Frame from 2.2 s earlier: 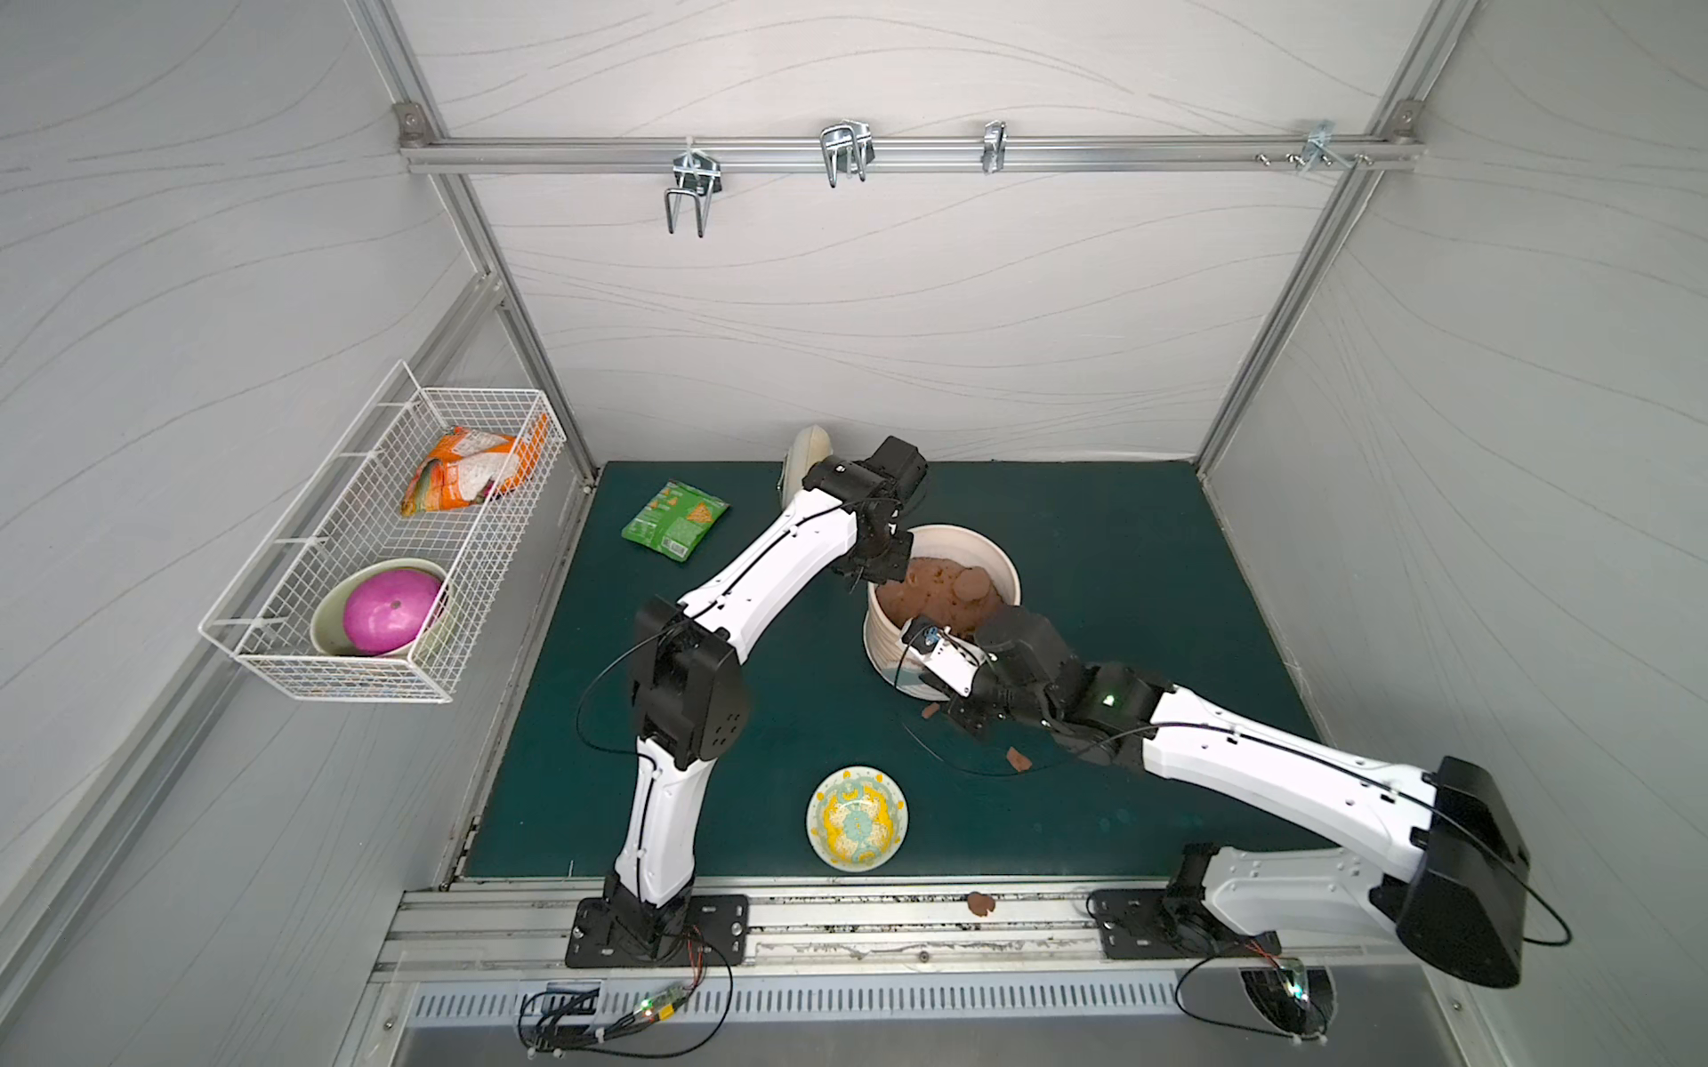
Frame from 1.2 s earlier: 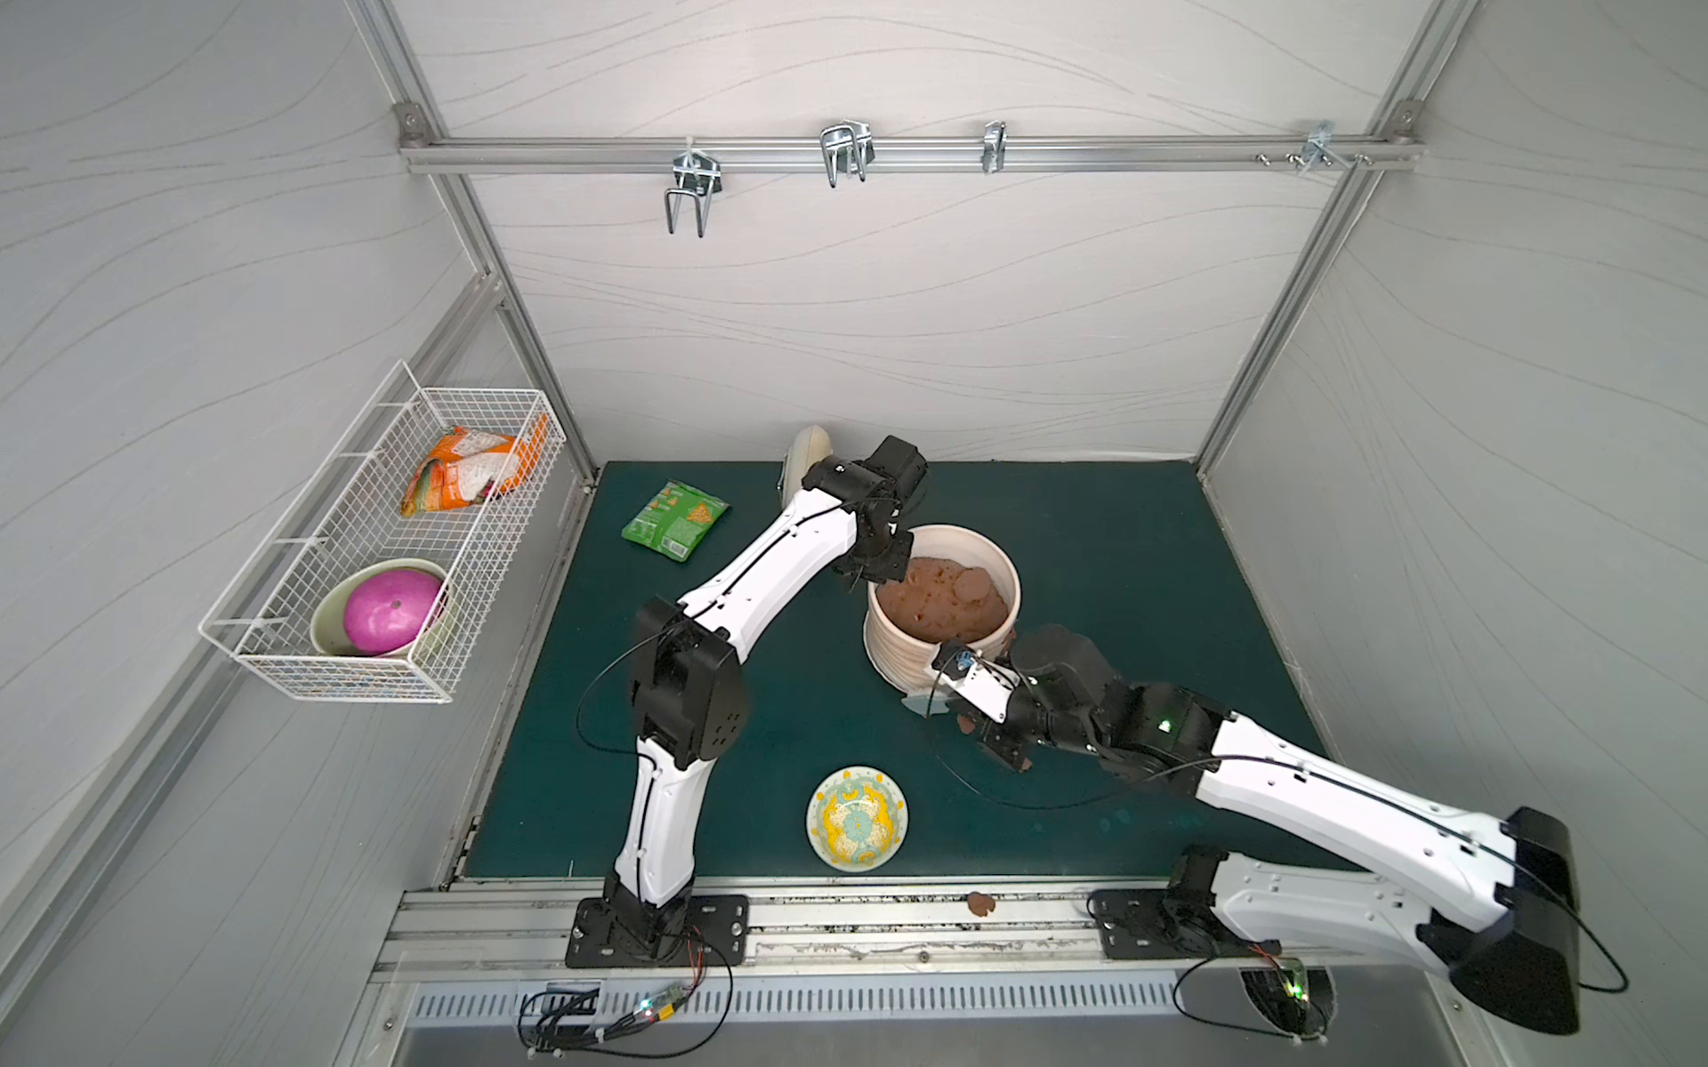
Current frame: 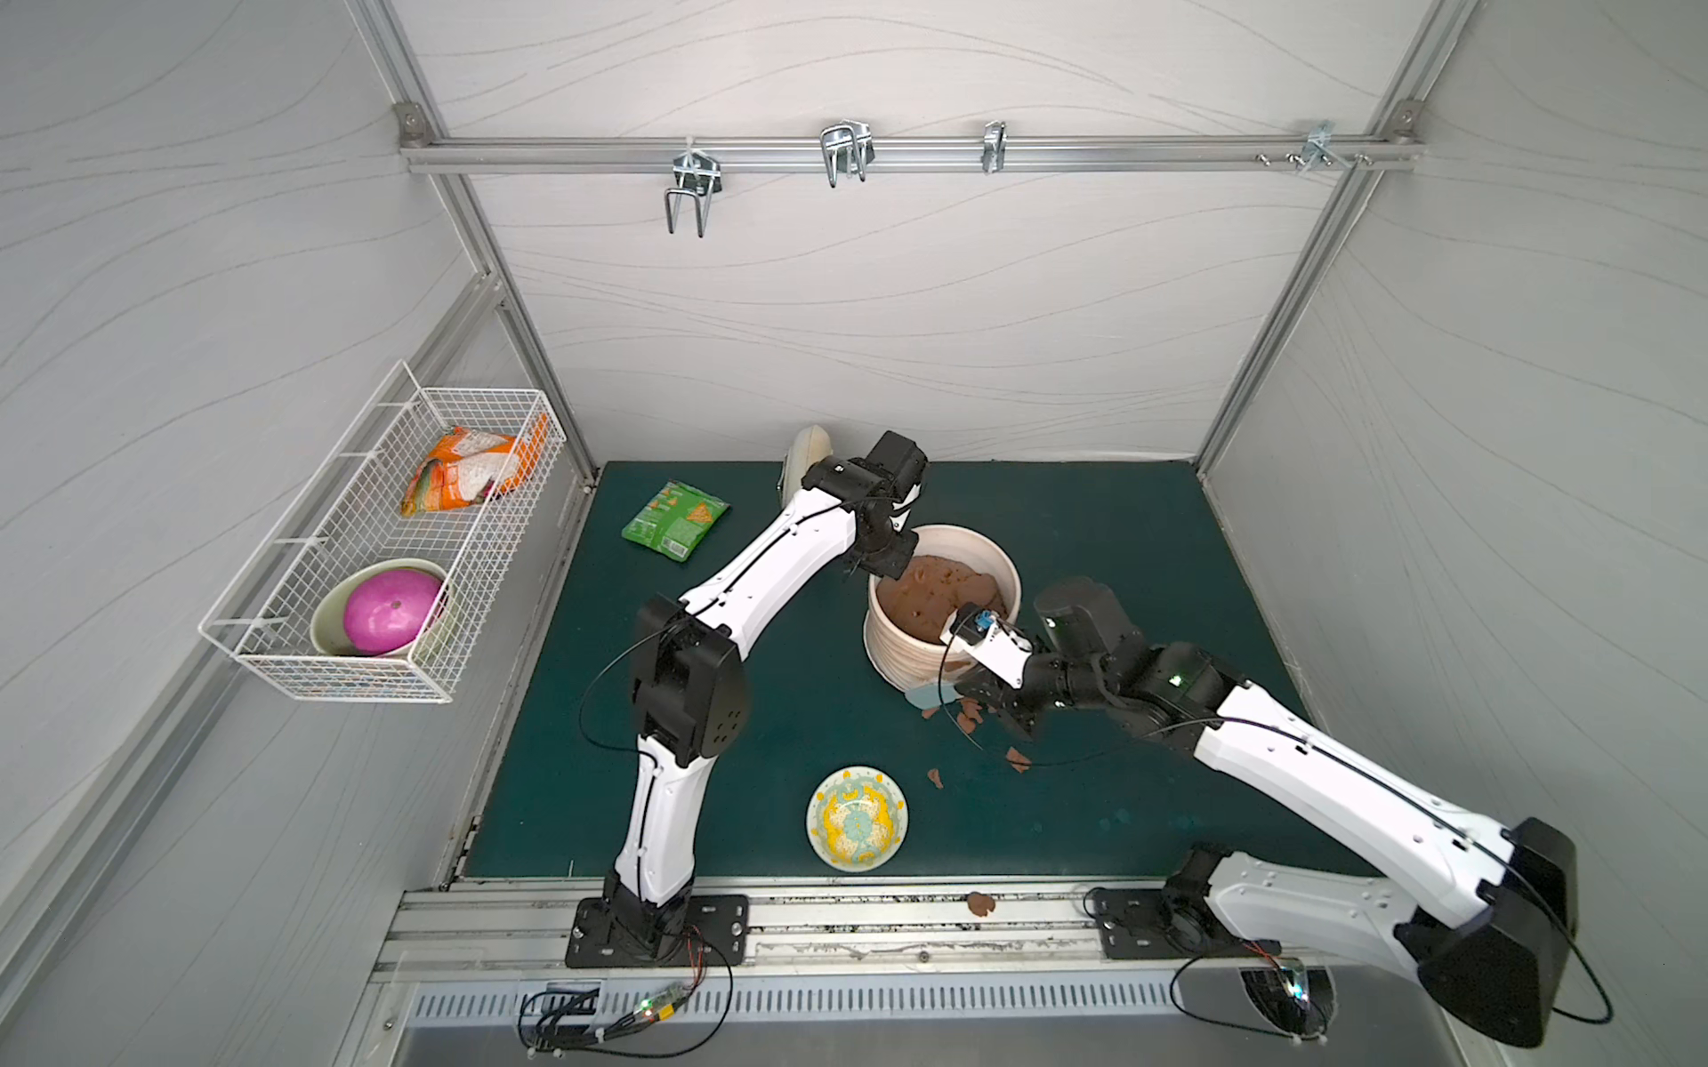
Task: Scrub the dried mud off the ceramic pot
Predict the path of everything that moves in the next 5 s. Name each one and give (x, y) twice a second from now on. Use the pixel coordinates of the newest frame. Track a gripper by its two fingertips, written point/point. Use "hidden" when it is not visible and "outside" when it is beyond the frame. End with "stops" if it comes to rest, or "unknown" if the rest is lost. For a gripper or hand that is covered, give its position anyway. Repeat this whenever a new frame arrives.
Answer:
left gripper: (870, 579)/(889, 584) (870, 590)/(889, 595) (878, 624)/(897, 619) (881, 632)/(899, 624) (877, 622)/(895, 615) (874, 612)/(892, 608) (870, 603)/(889, 601) (870, 601)/(889, 599) stops

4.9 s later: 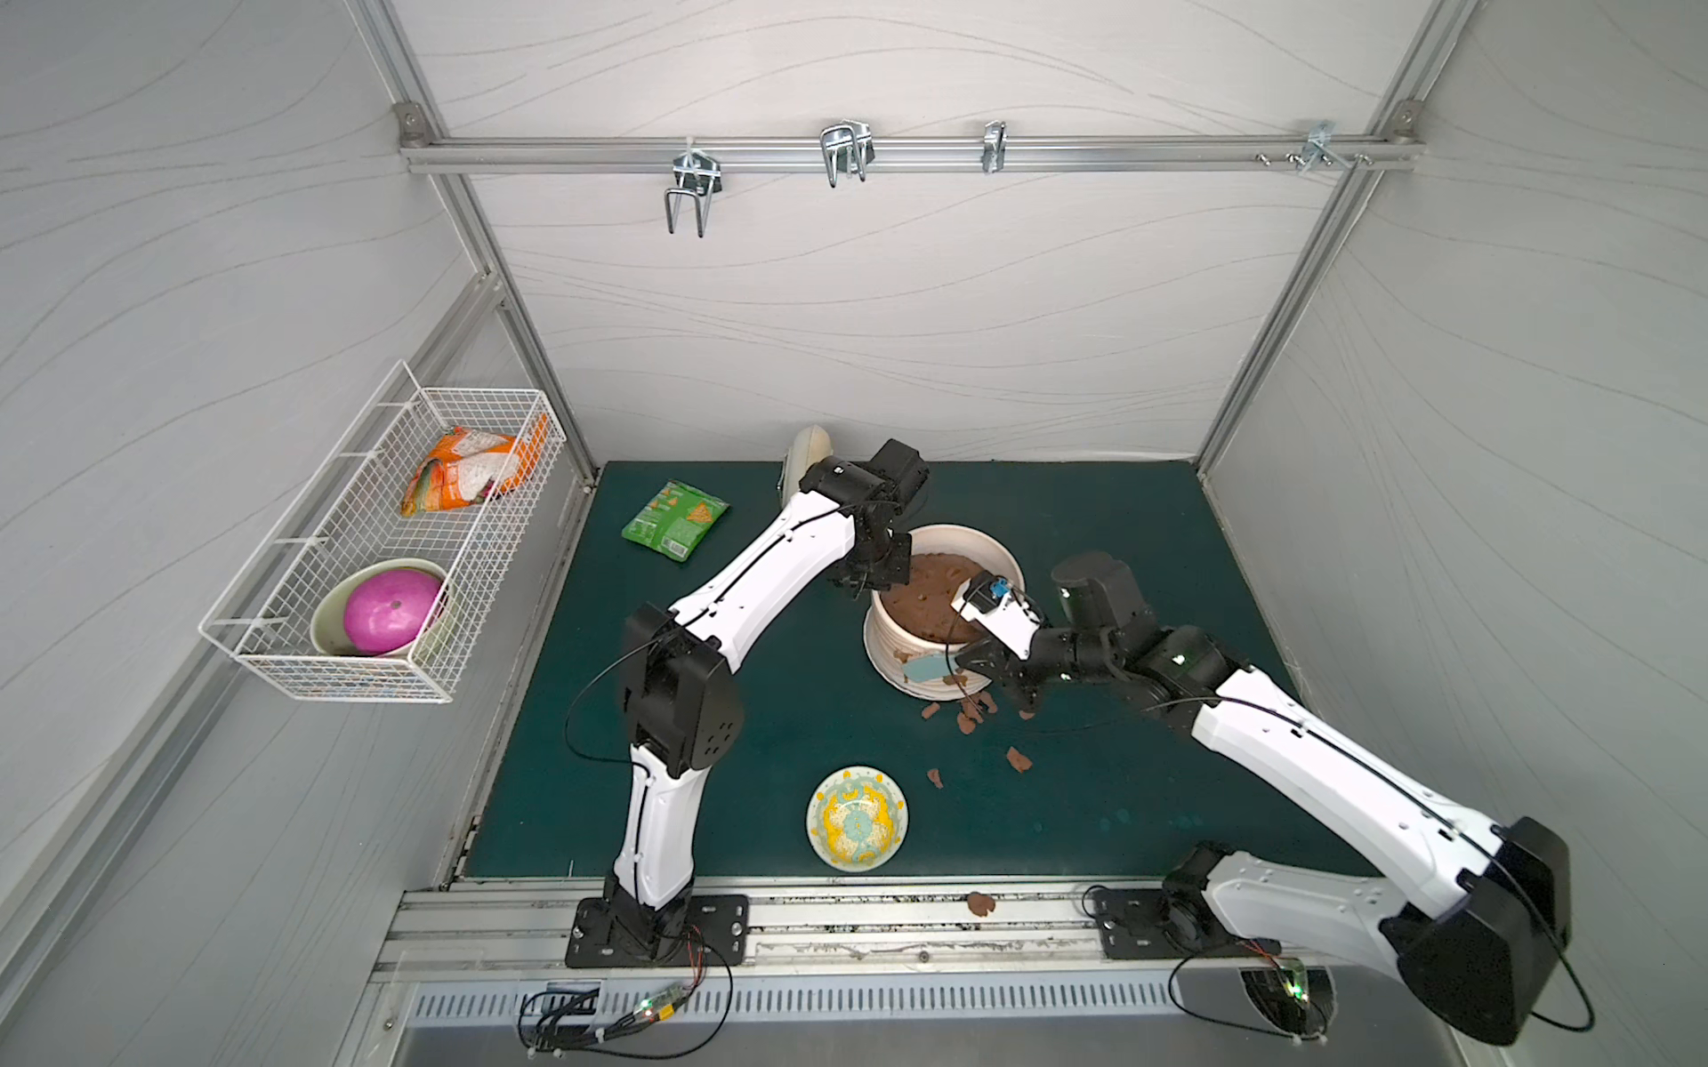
left gripper: (870, 590)/(889, 590) (870, 588)/(889, 589) (870, 584)/(889, 587) (870, 584)/(889, 587) (870, 584)/(889, 587) (870, 587)/(889, 590) (870, 595)/(889, 595) (875, 619)/(894, 614) (889, 638)/(907, 630) (886, 632)/(905, 624) (875, 619)/(894, 614)
right gripper: (963, 670)/(963, 659) (975, 673)/(975, 663) (977, 680)/(977, 669) (977, 672)/(977, 662) (994, 685)/(994, 674) (990, 688)/(987, 678) (990, 678)/(990, 667) (995, 675)/(995, 664) (998, 683)/(998, 672) (990, 691)/(990, 680) (955, 699)/(961, 688)

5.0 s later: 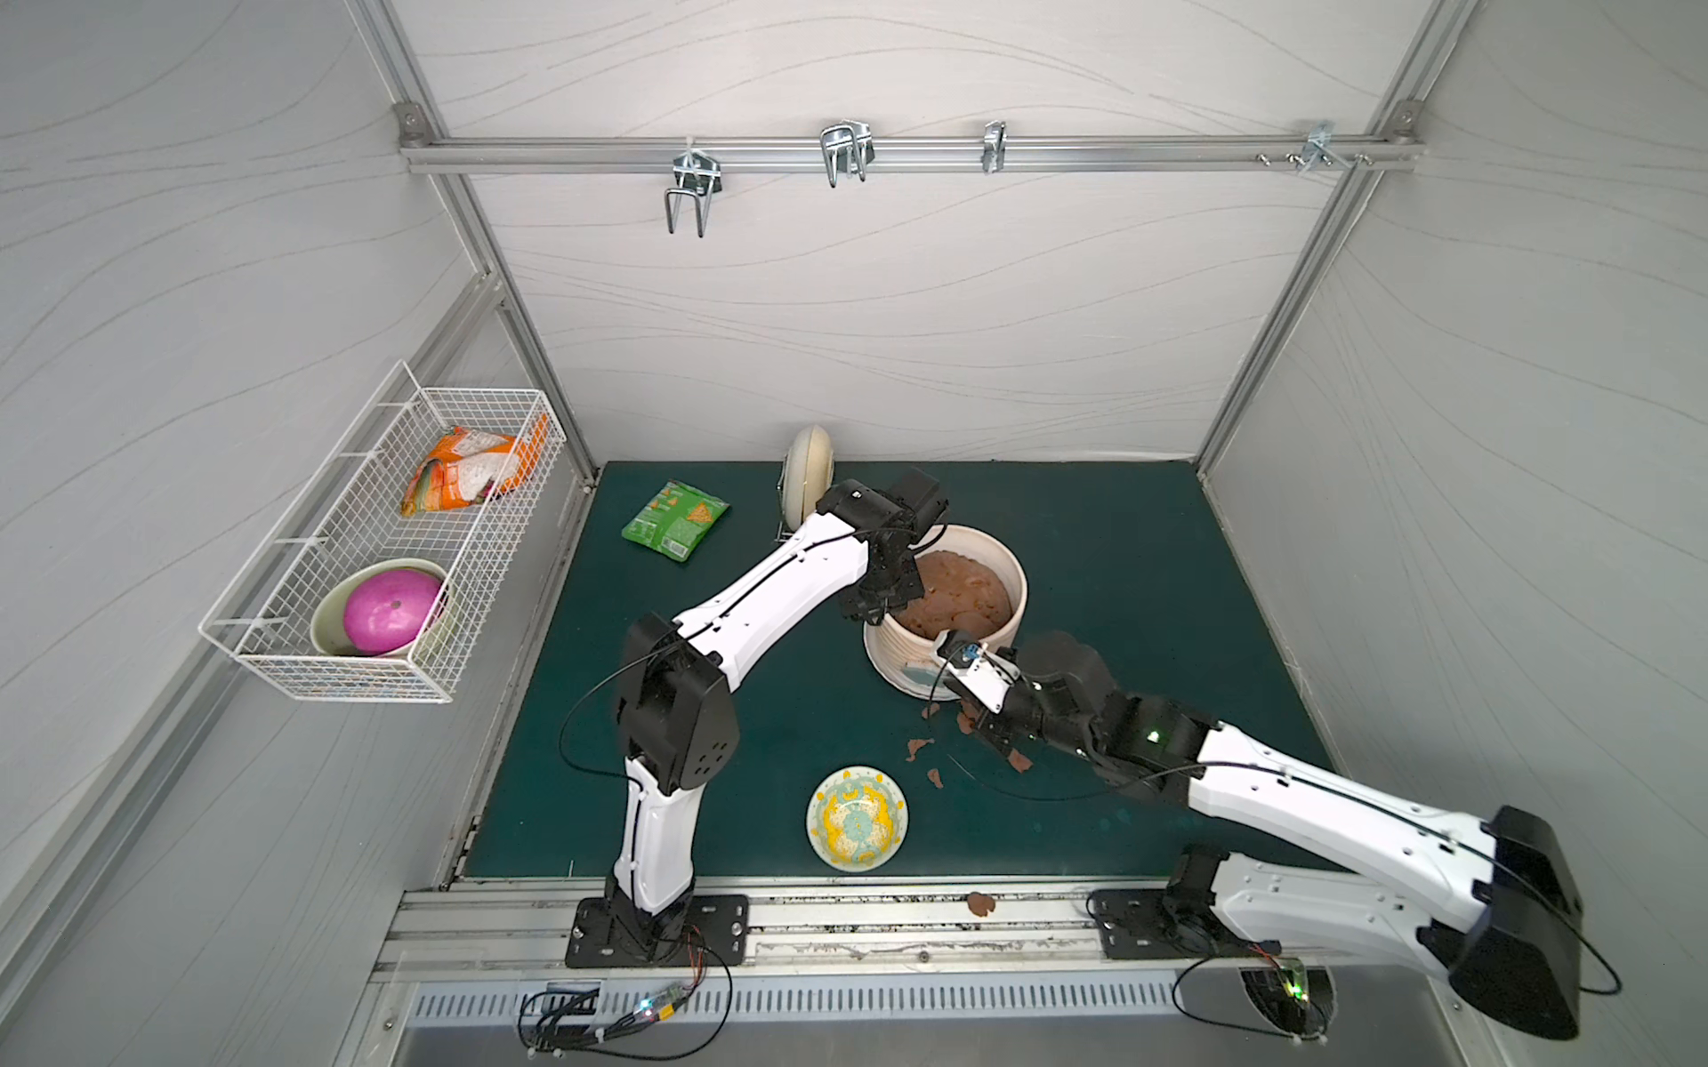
left gripper: (875, 619)/(894, 614) (873, 614)/(891, 608) (873, 613)/(891, 607) (873, 610)/(891, 605) (873, 608)/(891, 603) (872, 605)/(891, 602) (870, 601)/(889, 598) (870, 596)/(889, 594) (870, 591)/(889, 593) stops
right gripper: (955, 699)/(961, 688) (930, 700)/(938, 692) (932, 705)/(940, 696) (943, 710)/(952, 700) (917, 697)/(927, 689) (928, 705)/(935, 696) (940, 709)/(945, 698) (964, 695)/(969, 684) (981, 698)/(984, 687) (963, 691)/(964, 680) (964, 697)/(964, 686)

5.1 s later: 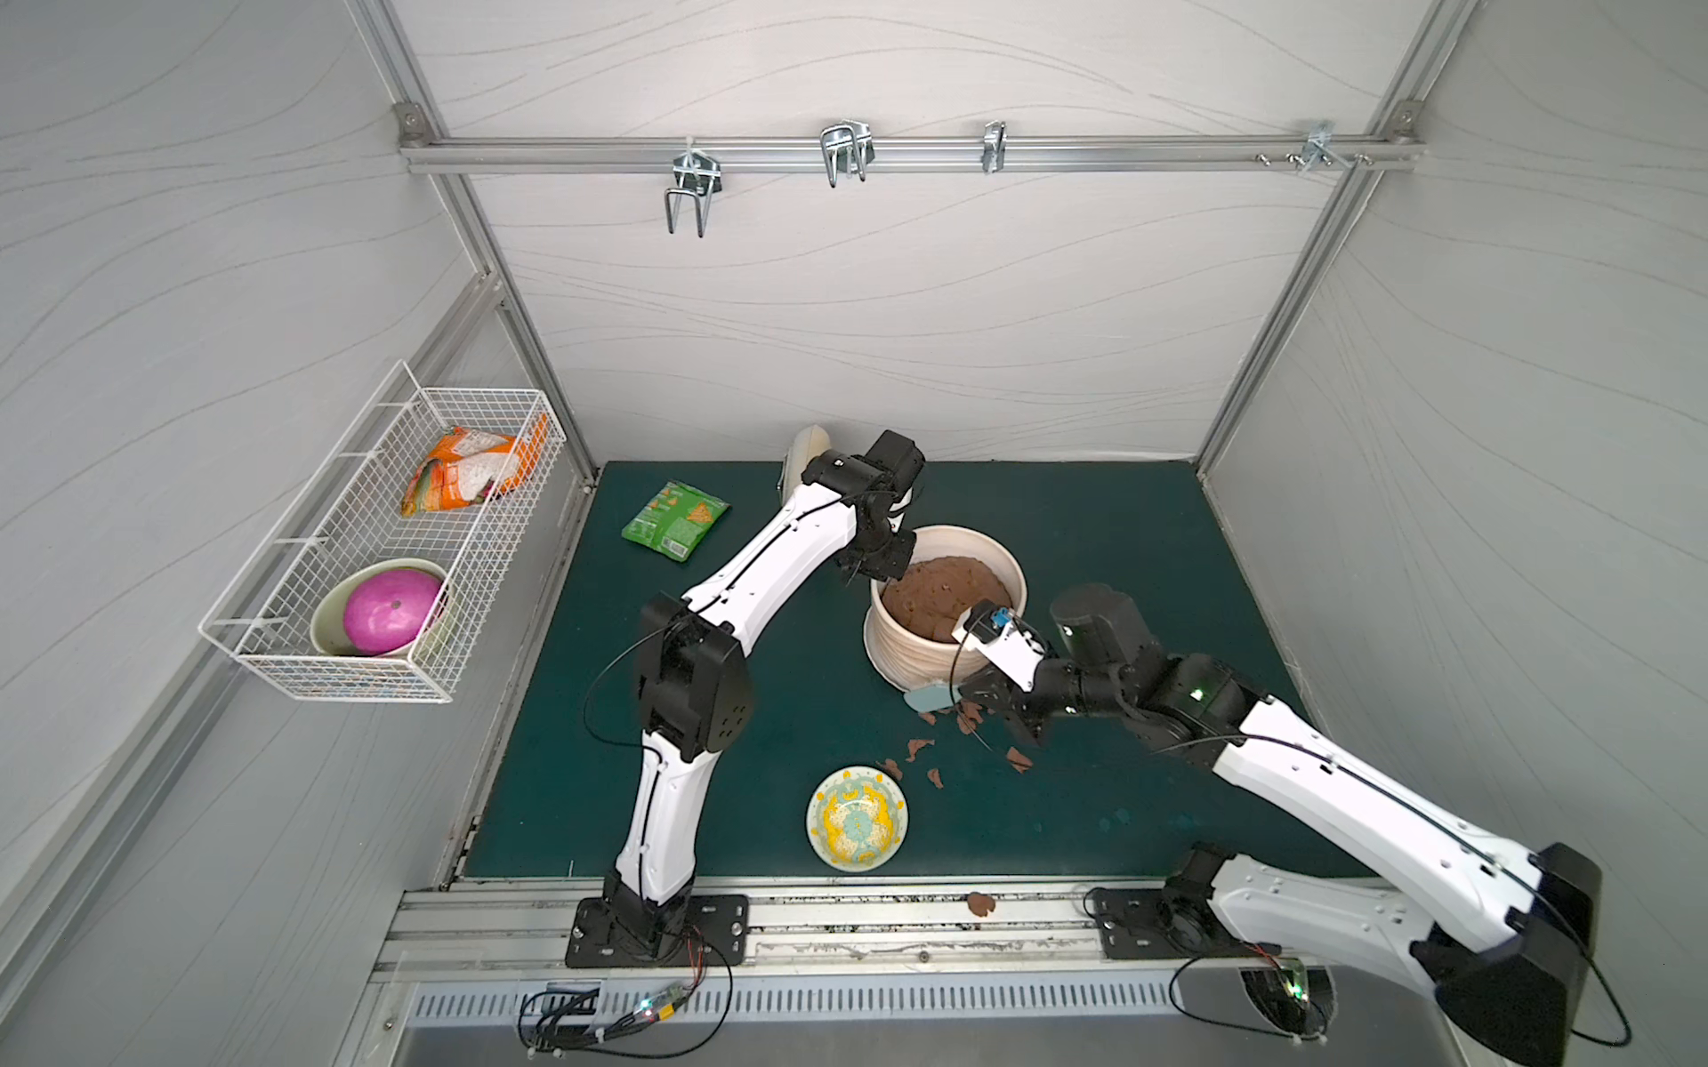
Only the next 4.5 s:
light blue scrub brush: (963, 694) (1024, 702) (1072, 678) (1097, 624) (1079, 626) (1067, 649) (1059, 664) stops
left gripper: (873, 579)/(891, 584) (876, 574)/(895, 579) (878, 578)/(898, 576) (867, 583)/(879, 547) (827, 619)/(832, 571) (812, 627)/(815, 580) (778, 636)/(780, 593) (750, 645)/(750, 606) (740, 654)/(740, 617) (734, 659)/(734, 624)
right gripper: (966, 699)/(966, 688) (1029, 707)/(1027, 696) (1077, 683)/(1077, 673) (1104, 632)/(1106, 622) (1090, 633)/(1092, 622) (1087, 635)/(1092, 611) (1105, 632)/(1112, 593) (1111, 636)/(1116, 599) (1097, 639)/(1101, 601) (1089, 640)/(1092, 603)

